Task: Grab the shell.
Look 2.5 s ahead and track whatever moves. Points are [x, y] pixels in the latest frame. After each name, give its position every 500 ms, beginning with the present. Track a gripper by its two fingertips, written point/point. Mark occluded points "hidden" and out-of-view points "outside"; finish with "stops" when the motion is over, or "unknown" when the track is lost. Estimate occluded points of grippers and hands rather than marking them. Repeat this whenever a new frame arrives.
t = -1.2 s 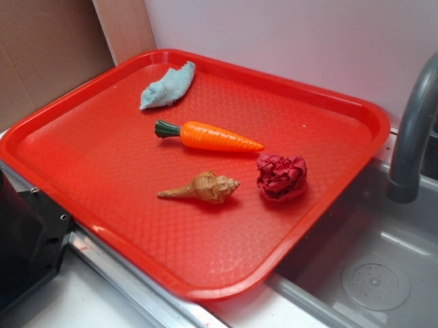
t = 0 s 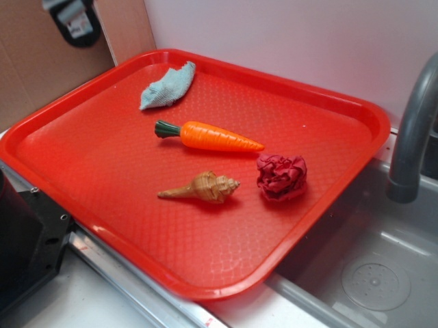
brown spiral shell: [204, 188] [204, 188] [204, 188] [204, 191] [204, 190] [170, 127]
robot's right gripper: [93, 12]/[103, 35] [161, 78]/[160, 114] [200, 141]/[199, 184] [207, 180]/[210, 226] [214, 181]/[219, 216] [172, 128]/[189, 150]

